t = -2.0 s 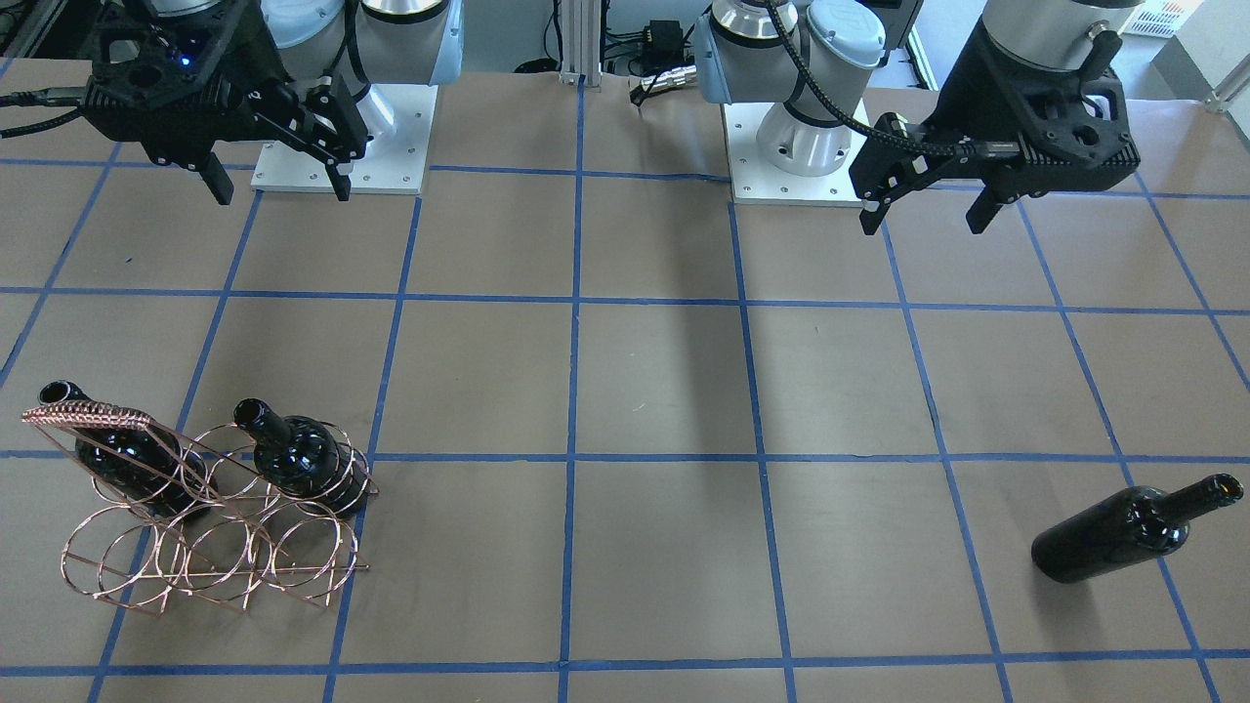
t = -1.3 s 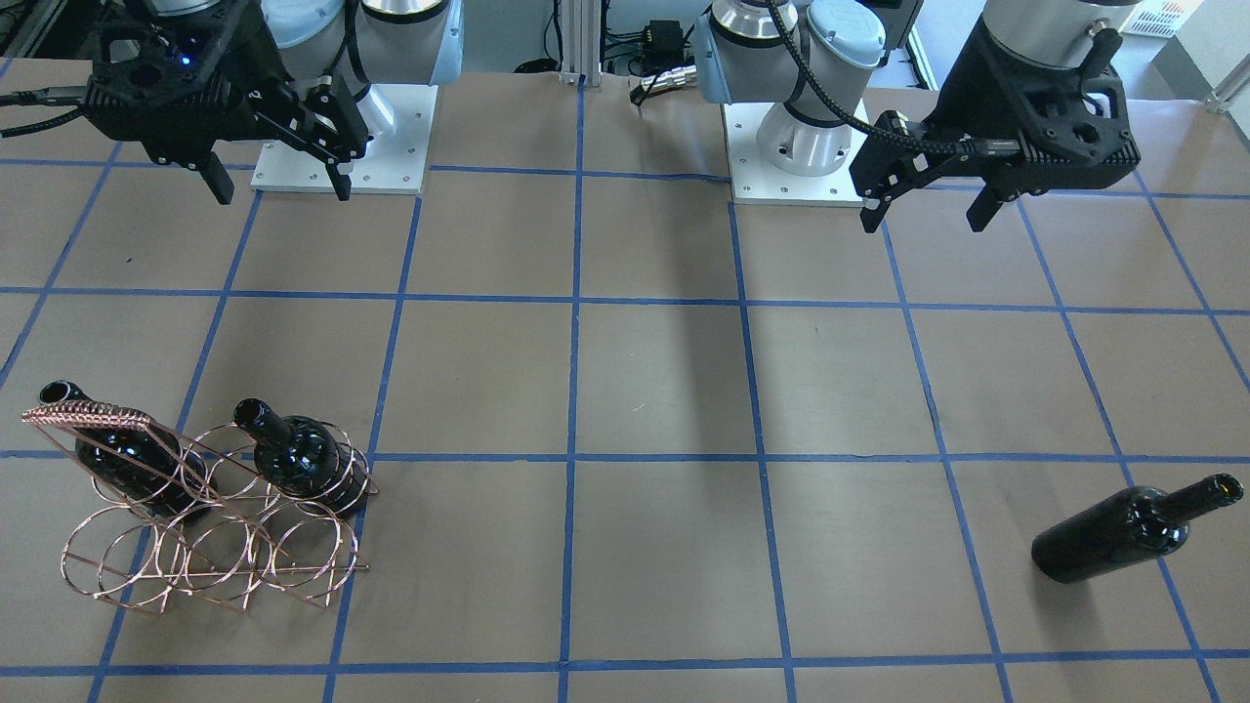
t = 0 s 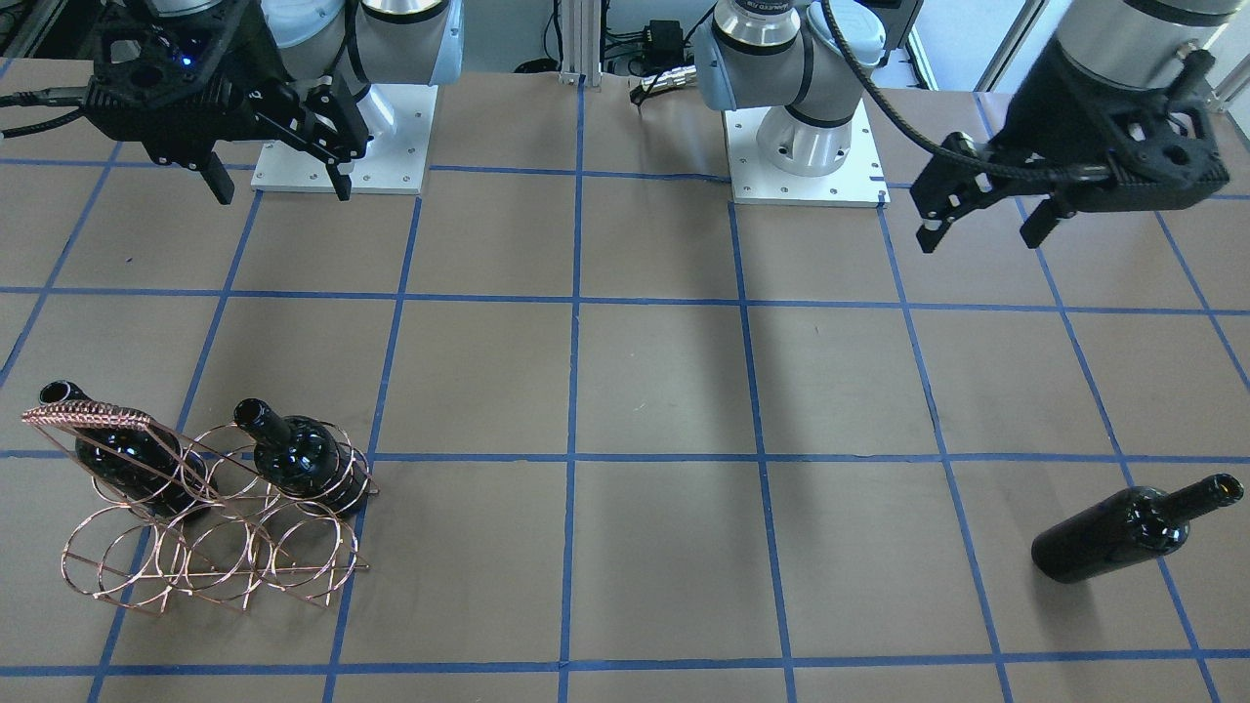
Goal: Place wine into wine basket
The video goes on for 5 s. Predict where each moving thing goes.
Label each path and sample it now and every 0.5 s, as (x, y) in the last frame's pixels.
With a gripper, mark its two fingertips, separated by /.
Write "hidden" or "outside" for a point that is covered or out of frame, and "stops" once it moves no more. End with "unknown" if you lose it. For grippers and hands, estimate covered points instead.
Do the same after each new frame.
robot's left gripper: (1019, 241)/(924, 245) (1165, 272)/(1071, 270) (1244, 346)/(1151, 346) outside/(1179, 431) outside/(1179, 472) outside/(1172, 500) (1240, 514)/(1159, 512) (1230, 507)/(1154, 506) (1227, 503)/(1152, 502) (1222, 500)/(1155, 499) (1200, 503)/(1170, 502)

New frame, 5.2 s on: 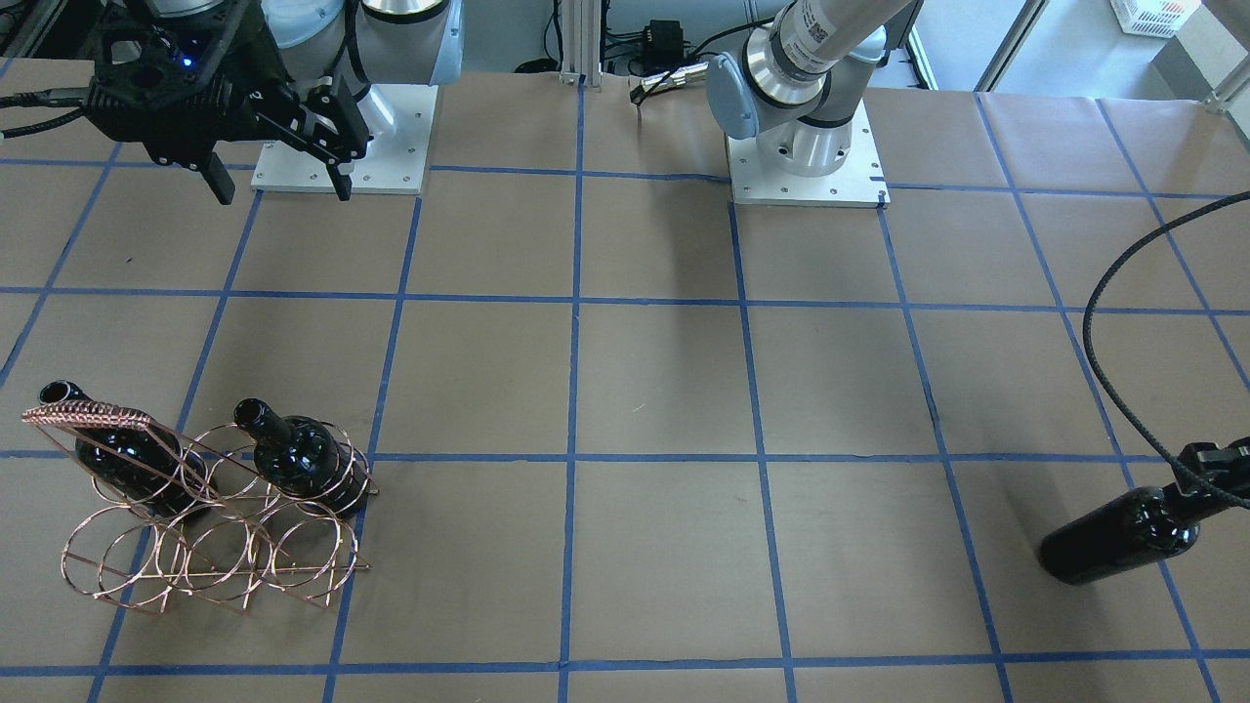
dark wine bottle: (1133, 531) (1046, 517) (959, 503) (870, 482) (770, 430) (713, 395) (694, 375) (676, 355) (666, 344) stops
robot's left gripper: (1202, 502)/(1173, 501) (1193, 493)/(1160, 492) (1057, 467)/(1024, 470) (910, 428)/(876, 431) (799, 382)/(768, 384) (729, 341)/(699, 342) (717, 325)/(688, 325) (699, 319)/(672, 318) (696, 317)/(669, 316) (713, 310)/(653, 307) (777, 289)/(688, 288)

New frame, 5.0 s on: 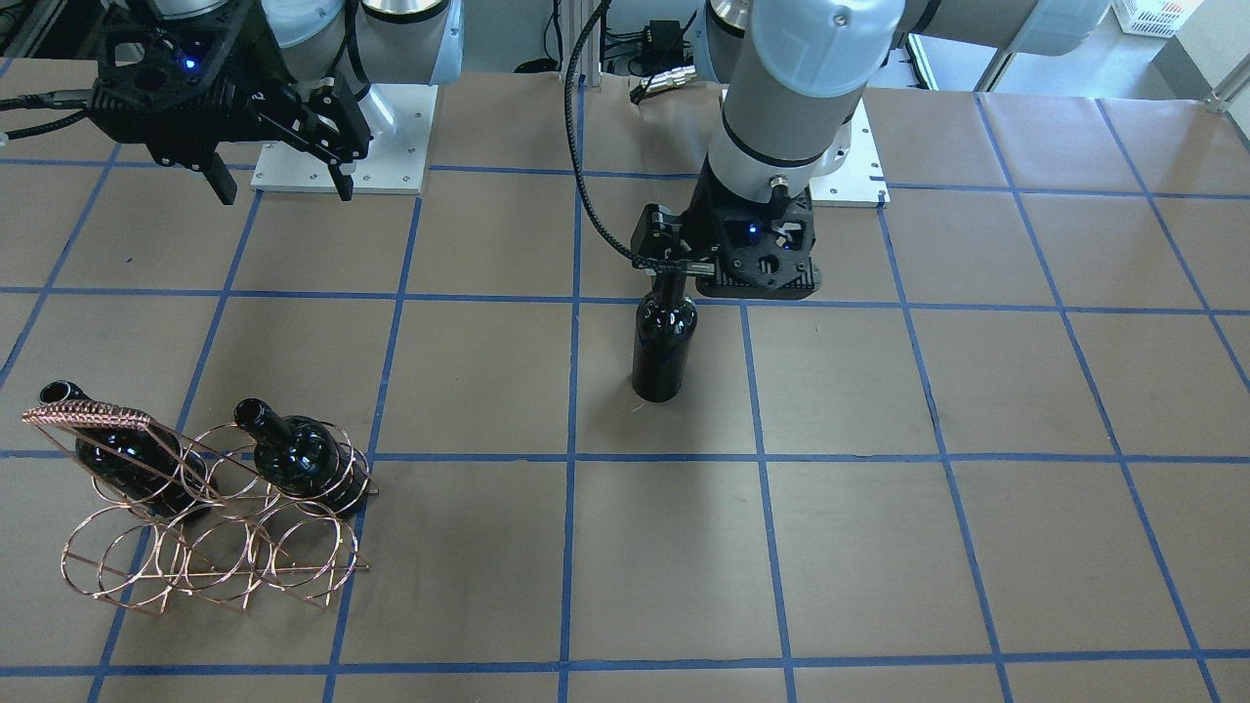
robot's left gripper: (786, 289)/(696, 290) (952, 289)/(854, 296) (977, 286)/(880, 295) (966, 276)/(871, 285) (962, 273)/(869, 282) (962, 273)/(868, 282) (963, 272)/(870, 282) (963, 272)/(869, 281) (963, 265)/(870, 275) (988, 258)/(893, 274) (955, 262)/(863, 273)
robot's right gripper: (344, 197)/(235, 198) (362, 198)/(254, 198) (480, 208)/(378, 207) (597, 228)/(503, 227) (661, 250)/(570, 248) (697, 270)/(610, 270) (713, 282)/(629, 282) (712, 287)/(634, 287) (710, 286)/(636, 287) (691, 294)/(655, 295) (697, 296)/(648, 296)

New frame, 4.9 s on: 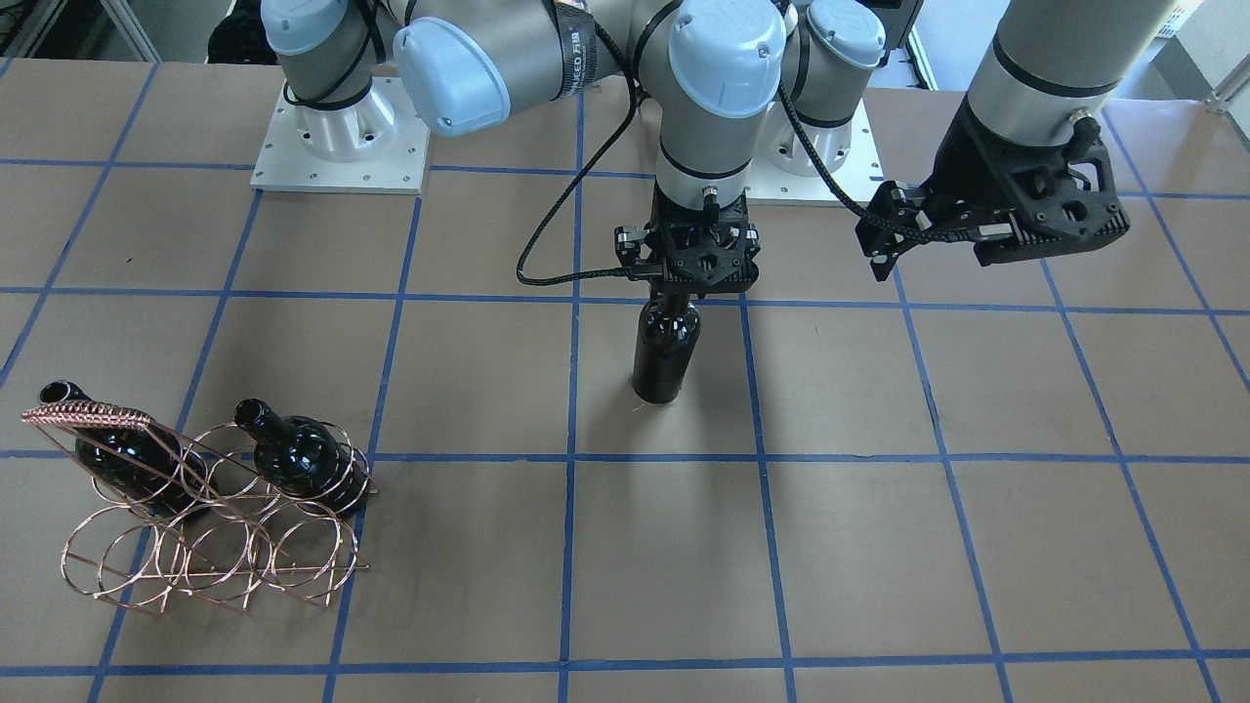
dark wine bottle: (666, 344) (667, 344) (668, 345) (608, 330) (483, 299) (366, 286) (270, 328) (176, 369) (179, 392) (181, 414) (187, 434)
robot's right gripper: (693, 296)/(651, 296) (691, 299)/(648, 299) (687, 303)/(659, 304) (676, 296)/(647, 296) (554, 257)/(521, 259) (336, 217)/(298, 221) (197, 227)/(157, 231) (135, 301)/(90, 305) (111, 365)/(66, 369) (120, 379)/(75, 383) (131, 386)/(87, 390)

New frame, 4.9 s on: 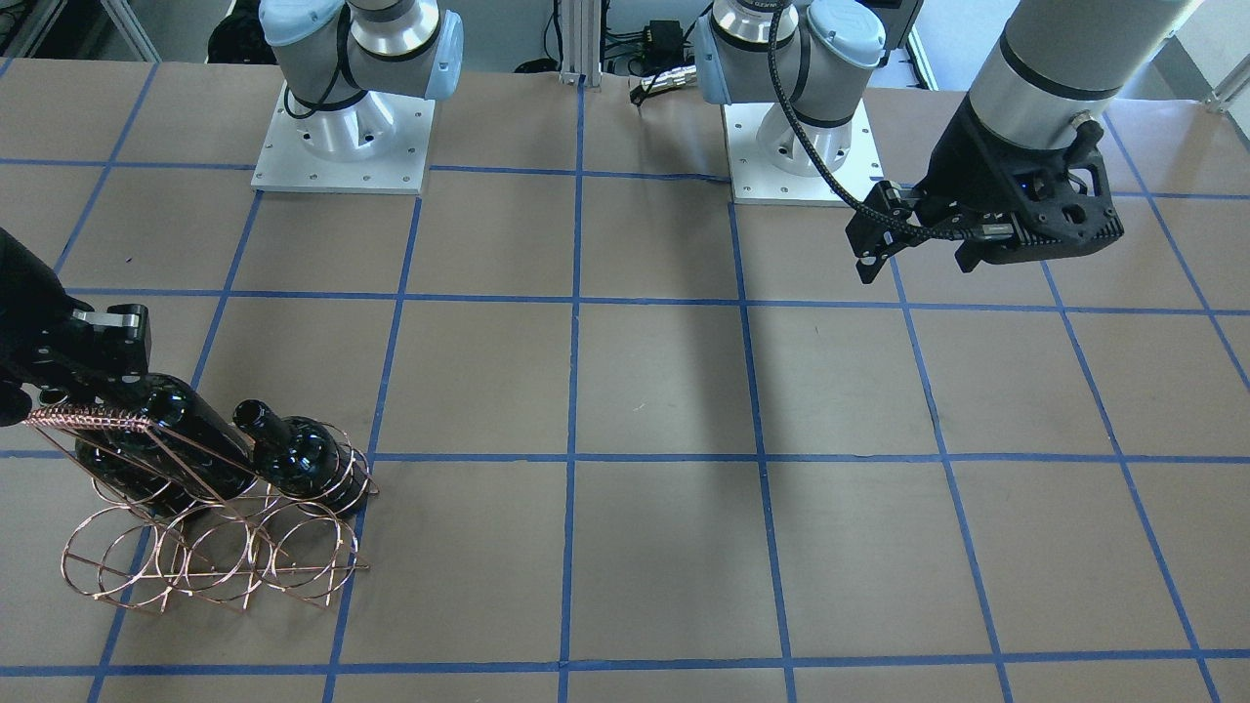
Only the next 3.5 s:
dark wine bottle: (184, 432) (198, 443) (208, 451) stops
robot's left gripper: (956, 266)/(866, 276) (959, 266)/(869, 277) (970, 253)/(876, 264) (949, 242)/(855, 247) (942, 238)/(848, 241) (942, 237)/(849, 240) (959, 234)/(864, 241) (960, 233)/(865, 239)
robot's right gripper: (127, 384)/(84, 388) (138, 394)/(96, 398) (165, 420)/(125, 425) (173, 423)/(131, 428) (185, 376)/(71, 387) (191, 210)/(64, 214) (285, 170)/(170, 168) (334, 177)/(220, 171)

